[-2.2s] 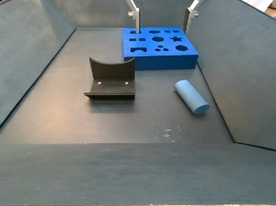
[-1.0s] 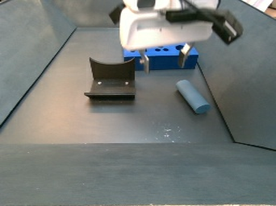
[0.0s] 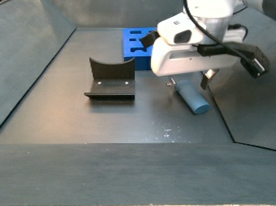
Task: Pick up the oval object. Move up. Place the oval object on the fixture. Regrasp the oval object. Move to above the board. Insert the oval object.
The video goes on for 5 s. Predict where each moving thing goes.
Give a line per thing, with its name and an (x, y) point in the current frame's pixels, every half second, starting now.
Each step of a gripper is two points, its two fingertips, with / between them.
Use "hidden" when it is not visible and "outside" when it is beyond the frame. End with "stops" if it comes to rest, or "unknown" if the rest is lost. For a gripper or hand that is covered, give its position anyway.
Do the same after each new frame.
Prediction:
light blue oval peg: (192, 97) (192, 97) (192, 96) (193, 96) (196, 96) (197, 95) (200, 84) (203, 74) (210, 52) (212, 34) (197, 29)
gripper: (172, 92)/(200, 88) (177, 96)/(193, 93) (179, 95)/(191, 93) (179, 94)/(191, 92) (182, 94)/(194, 92) (182, 95)/(194, 93) (185, 84)/(197, 82) (187, 73)/(200, 72) (192, 54)/(206, 53) (198, 31)/(214, 30) (179, 29)/(196, 30)

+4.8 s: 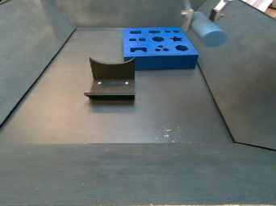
light blue oval peg: (207, 28) (181, 29) (158, 30) (140, 30) (124, 31) (110, 31) (112, 62) (112, 70) (112, 74) stops
gripper: (187, 29)/(204, 30) (167, 29)/(184, 30) (146, 31)/(163, 32) (129, 29)/(146, 30) (115, 27)/(133, 27) (101, 27)/(119, 27) (104, 53)/(120, 53) (104, 63)/(119, 63) (97, 65)/(124, 65) (89, 48)/(124, 48) (85, 24)/(124, 23)

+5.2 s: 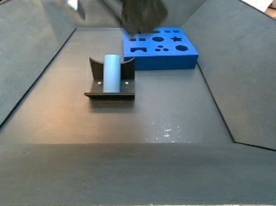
gripper: (85, 16)/(123, 14) (91, 6)/(126, 4) (91, 9)/(126, 4) (90, 9)/(127, 6) (90, 8)/(128, 5) (90, 6)/(129, 4) (90, 7)/(129, 3) (96, 36)/(132, 32) (98, 57)/(131, 54) (98, 70)/(129, 68) (104, 70)/(123, 68)

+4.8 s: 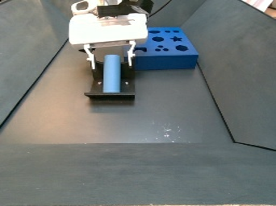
light blue oval peg: (112, 74) (107, 65) (98, 49) (85, 23) (74, 1) hidden hidden hidden hidden hidden (151, 0)
gripper: (98, 71)/(129, 68) (103, 64)/(118, 63) (91, 43)/(108, 43) (77, 16)/(98, 15) outside outside outside outside outside outside outside

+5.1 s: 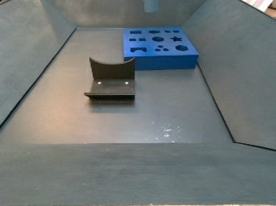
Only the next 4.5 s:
light blue oval peg: (151, 0) (151, 5) (152, 13) (155, 17) (155, 18) (154, 22) (153, 26) (152, 28) (152, 30) (153, 31)
gripper: outside outside (147, 10)/(157, 9) (150, 13)/(160, 12) (149, 14)/(159, 13) (150, 15)/(160, 14) (150, 22)/(160, 21) (147, 25)/(156, 25) (147, 27)/(157, 27) (148, 29)/(157, 28)

